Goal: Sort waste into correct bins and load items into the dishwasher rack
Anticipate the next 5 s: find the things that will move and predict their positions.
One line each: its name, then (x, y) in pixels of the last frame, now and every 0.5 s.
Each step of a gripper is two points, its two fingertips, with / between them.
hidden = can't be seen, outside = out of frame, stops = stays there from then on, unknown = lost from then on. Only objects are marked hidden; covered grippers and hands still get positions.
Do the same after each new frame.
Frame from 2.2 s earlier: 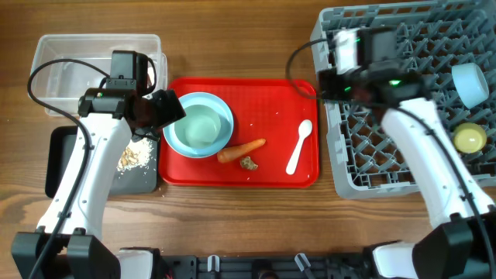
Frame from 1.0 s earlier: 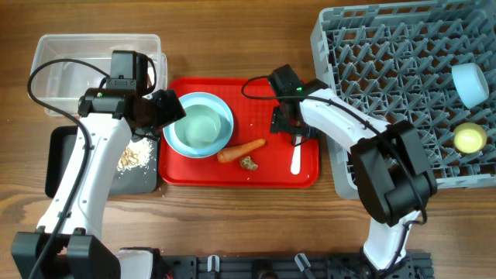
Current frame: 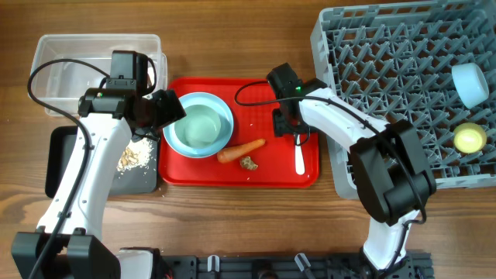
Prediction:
white plastic spoon: (298, 145) (297, 145) (313, 138) (329, 131) (345, 124) (354, 135) (350, 141) hidden hidden hidden hidden
robot's left gripper: (150, 125)/(180, 110) (150, 125)/(180, 110) (150, 125)/(180, 110) (150, 125)/(180, 110) (150, 125)/(180, 110) (150, 125)/(180, 110) (150, 126)/(180, 111) (150, 126)/(180, 111) (148, 130)/(178, 115) (108, 144)/(139, 121) (102, 148)/(132, 122)
robot's right gripper: (285, 129)/(306, 127) (286, 129)/(301, 127) (288, 130)/(300, 128) (290, 125)/(301, 124) (336, 99)/(349, 98) (345, 112)/(358, 111) (340, 119)/(354, 117) (339, 114)/(358, 112) (297, 97)/(318, 93) (221, 117)/(243, 108) (215, 128)/(227, 125)

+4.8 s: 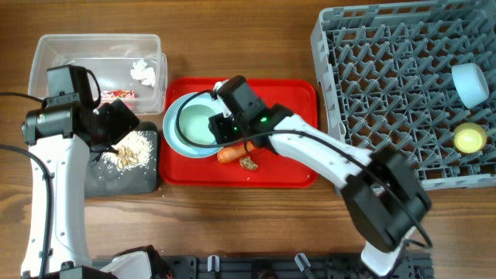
pale green bowl: (198, 126) (200, 127) (208, 129) (226, 119) (258, 100) (309, 60) (415, 26) (467, 22) (462, 36) (456, 38) (447, 43)
light blue plate: (198, 125) (199, 125) (199, 126) (214, 120) (237, 111) stops
robot's right gripper: (211, 128)/(229, 122) (219, 128)/(227, 126) (231, 125)/(232, 125) (250, 113)/(251, 113) (277, 101)/(277, 101) (351, 46)/(352, 46) (464, 11)/(464, 11) (494, 14)/(494, 13) (472, 28)/(473, 28) (465, 37)/(465, 36) (451, 52)/(456, 51)

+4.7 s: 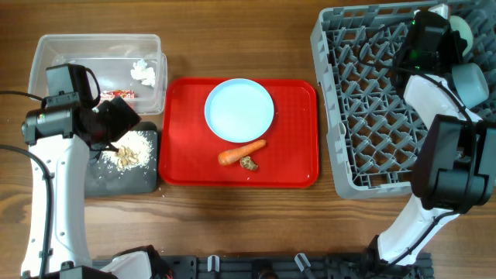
pale green bowl: (456, 37) (441, 46) (428, 53) (422, 56) (422, 56) (422, 56) (422, 56) (422, 56) (422, 56) hidden (422, 56)
light blue plate: (239, 110) (239, 110) (239, 110) (239, 110) (242, 105) (250, 93) (259, 80) (310, 59) (396, 38) (422, 40) hidden
robot's right gripper: (463, 42)/(465, 42) (437, 60)/(446, 58) (415, 63)/(433, 58) (347, 61)/(375, 55) (264, 98)/(284, 93) (268, 110)/(276, 110) (272, 105)/(272, 105) (354, 43)/(354, 43) (445, 43)/(446, 44) (437, 50)/(437, 50) (404, 55)/(405, 55)

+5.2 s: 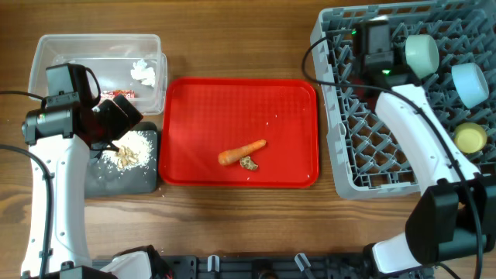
orange carrot: (241, 153) (241, 153) (241, 153) (241, 153) (240, 152) (238, 150) (237, 149) (233, 146) (232, 146) (197, 137) (135, 135)
robot's left gripper: (104, 144)/(135, 116) (104, 144)/(135, 116) (134, 130)/(170, 114) (214, 128)/(248, 141) (225, 146)/(251, 160) (231, 138)/(255, 151) (231, 136)/(256, 148) (229, 145)/(242, 151) (229, 144)/(234, 147) (208, 132)/(211, 133) (127, 123)/(131, 121)
robot's right gripper: (380, 63)/(389, 62) (353, 72)/(381, 65) (322, 96)/(354, 86) (320, 101)/(353, 92) stops

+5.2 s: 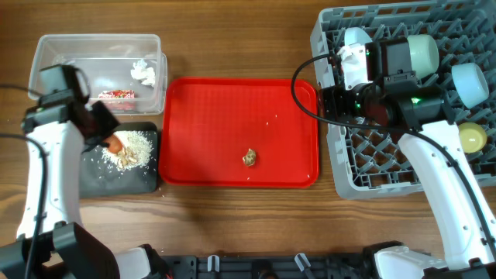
orange carrot: (105, 136) (93, 154) (94, 162) (97, 165) (96, 167) stops
robot's left gripper: (104, 132)/(108, 129) (86, 157)/(89, 153) (95, 165)/(98, 161) (97, 169)/(103, 163) (95, 173)/(106, 161) (98, 145)/(117, 126) (192, 125)/(223, 123) (231, 144)/(261, 150) (239, 152)/(252, 155) (242, 155)/(246, 157) (212, 137)/(217, 137)
robot's right gripper: (320, 102)/(354, 93) (320, 102)/(354, 93) (320, 102)/(354, 93) (320, 102)/(354, 93) (320, 102)/(354, 93) (317, 105)/(357, 95) (336, 102)/(378, 100) (369, 101)/(413, 110) stops

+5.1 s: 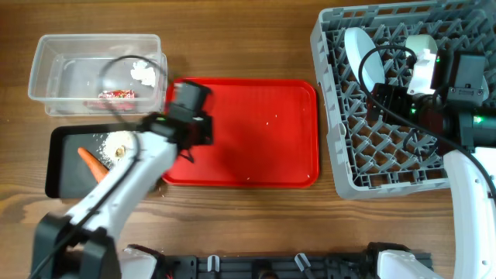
brown food scrap: hidden hidden hidden (90, 165) (90, 167) hidden hidden hidden (67, 191) stops
robot's left gripper: (196, 129)/(201, 129) (111, 137)/(115, 134) (78, 154)/(82, 149) (86, 166)/(95, 155) (80, 167)/(99, 144) (136, 128)/(172, 114) (158, 163)/(196, 157) (146, 162)/(187, 161) (138, 167)/(180, 169) (139, 172)/(181, 174) (139, 172)/(181, 174)
robot's right gripper: (369, 100)/(413, 109) (369, 100)/(413, 109) (369, 100)/(413, 109) (369, 100)/(413, 109) (369, 100)/(413, 109) (348, 98)/(388, 104) (344, 125)/(384, 131) (367, 136)/(413, 139) (375, 148)/(425, 151) (375, 148)/(424, 151) (375, 152)/(426, 152)

